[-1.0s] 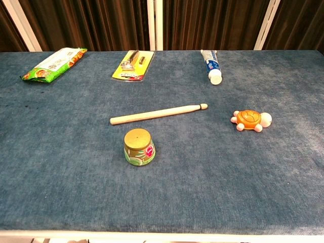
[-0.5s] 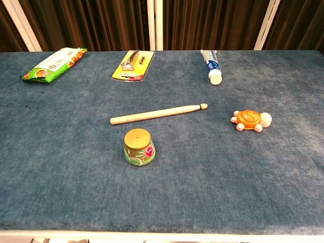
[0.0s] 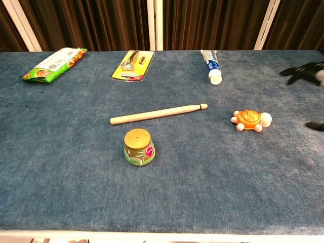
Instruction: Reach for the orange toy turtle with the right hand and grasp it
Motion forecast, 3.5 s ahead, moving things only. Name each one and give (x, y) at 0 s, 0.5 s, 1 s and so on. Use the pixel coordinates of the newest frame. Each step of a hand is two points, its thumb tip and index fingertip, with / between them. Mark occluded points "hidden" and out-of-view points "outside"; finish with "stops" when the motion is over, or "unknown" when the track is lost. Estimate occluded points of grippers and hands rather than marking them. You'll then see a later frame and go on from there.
orange toy turtle: (252, 120) (252, 120) (252, 121) (255, 122) (260, 120) (258, 119) (258, 119) (267, 120)
right robot hand: (306, 124)/(288, 84) (265, 128)/(242, 99) (258, 128)/(245, 112) (259, 127)/(248, 112) (266, 128)/(253, 109) (265, 129)/(250, 107) (260, 122)/(253, 111) (275, 124)/(257, 96)

